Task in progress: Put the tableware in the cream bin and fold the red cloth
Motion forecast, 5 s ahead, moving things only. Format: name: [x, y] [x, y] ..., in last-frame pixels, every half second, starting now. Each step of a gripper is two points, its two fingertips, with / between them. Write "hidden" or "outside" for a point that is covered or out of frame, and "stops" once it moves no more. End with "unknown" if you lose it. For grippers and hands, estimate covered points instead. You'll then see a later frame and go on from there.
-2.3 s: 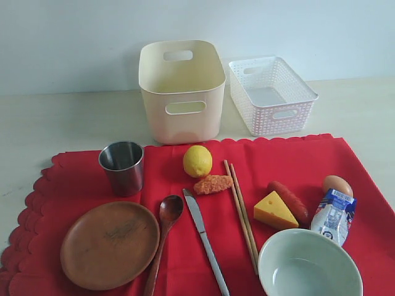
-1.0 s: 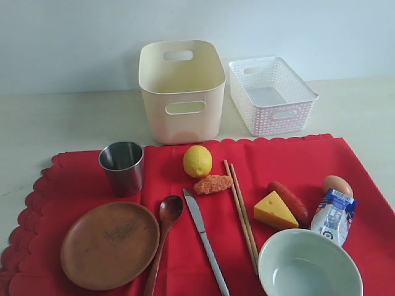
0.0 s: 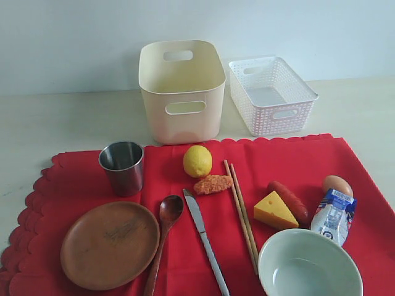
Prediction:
yellow lemon: [197, 162] [197, 162] [197, 162] [197, 162] [197, 162] [197, 162] [197, 162] [197, 162] [202, 151] [222, 99] [249, 51]
robot's right gripper: outside outside outside [384, 99]/[385, 99] [295, 137]/[308, 137] [220, 166]/[241, 159] [191, 157]/[224, 142] [187, 167]/[220, 155] [185, 180]/[210, 171] [192, 151]/[217, 139] [247, 53]/[278, 44]

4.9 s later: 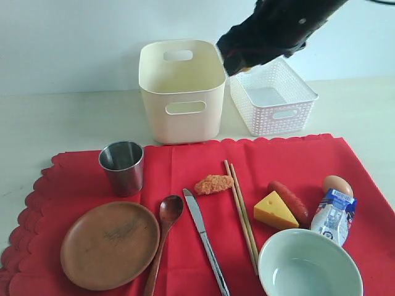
yellow lemon: [239, 57] [292, 28] [273, 47] [264, 89] [259, 98] [254, 106] [252, 110] stops
fried chicken piece: [213, 184] [213, 184] [213, 184] [213, 184] [213, 184] [213, 184] [213, 184] [213, 184] [213, 184] [213, 184] [228, 150]
robot's right gripper: [228, 71]/[258, 61] [277, 44]/[309, 36] [261, 60]/[288, 54] [254, 99]/[276, 94] [256, 109]/[278, 104] [245, 108]/[274, 105] [251, 71]/[281, 69] [258, 121]/[285, 114] [215, 203]/[221, 174] [215, 199]/[223, 170] [215, 197]/[220, 180]

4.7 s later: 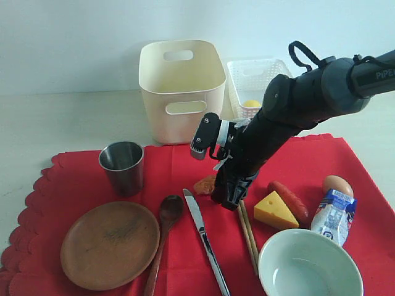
fried chicken piece: [213, 184] [237, 128] [262, 71] [266, 61] [264, 84] [279, 105] stops
robot's right gripper: [215, 201]/[222, 177] [209, 171]/[215, 155] [257, 70]/[271, 57] [263, 76]/[279, 71] [259, 99]/[274, 96] [254, 82]/[285, 76] [266, 70]/[300, 66] [280, 137]/[313, 128] [271, 181]/[293, 167] [283, 197]/[297, 186] [283, 200]/[298, 189]

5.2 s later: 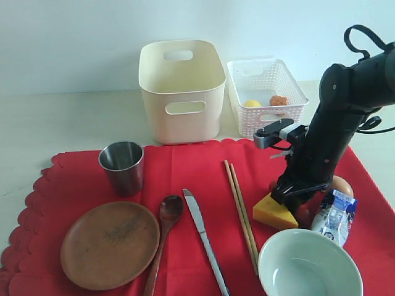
red sausage: [291, 202] [286, 167] [270, 96] [259, 80] [259, 97] stops
yellow cheese wedge: [274, 212] [274, 212] [274, 212] [274, 212] [274, 212] [274, 212] [274, 212] [275, 212] [276, 206] [277, 166] [279, 105]
robot's right gripper: [285, 213]/[299, 201] [278, 177]/[291, 169] [255, 83]/[270, 77] [248, 89]/[261, 86] [256, 80]/[285, 72] [259, 104]/[286, 96] [267, 193]/[296, 173] [260, 230]/[287, 205] [261, 221]/[279, 206] [255, 171]/[275, 156] [258, 109]/[281, 98]

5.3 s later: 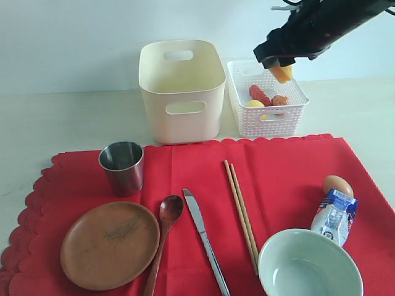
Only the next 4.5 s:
yellow cheese wedge: [280, 68] [268, 77] [256, 85] [247, 94] stops
robot's right gripper: [262, 66]/[286, 57] [250, 76]/[270, 70] [243, 83]/[262, 78] [241, 72]/[271, 64] [259, 64]/[293, 58] [308, 103]/[350, 93] [329, 187]/[374, 179] [317, 179]/[358, 173] [317, 182]/[353, 177] [319, 193]/[344, 189]

